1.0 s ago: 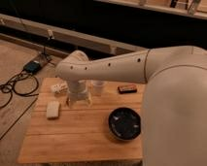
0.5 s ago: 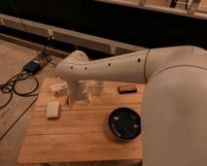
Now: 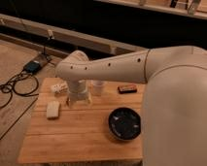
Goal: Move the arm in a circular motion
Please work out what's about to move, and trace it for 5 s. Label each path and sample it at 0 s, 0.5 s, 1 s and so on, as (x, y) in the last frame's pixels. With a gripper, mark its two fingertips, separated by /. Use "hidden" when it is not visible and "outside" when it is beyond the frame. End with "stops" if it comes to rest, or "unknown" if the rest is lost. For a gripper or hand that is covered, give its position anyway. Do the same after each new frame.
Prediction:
robot's right gripper: (72, 110)/(92, 108) (72, 110)/(92, 108) (72, 110)/(92, 108) (72, 110)/(92, 108) (75, 111)/(94, 109) (93, 103)/(112, 105) (103, 83)/(121, 84) (84, 77)/(101, 74) (63, 90)/(79, 83) (70, 106)/(85, 95) (84, 115)/(102, 108)

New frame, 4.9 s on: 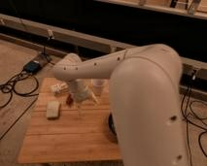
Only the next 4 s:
robot's right gripper: (80, 115)/(98, 107) (104, 104)/(123, 101) (108, 87)/(126, 84) (91, 81)/(107, 76) (68, 92)/(83, 85) (58, 113)/(73, 103) (72, 132)/(90, 122) (94, 138)/(115, 133) (105, 115)/(126, 113)

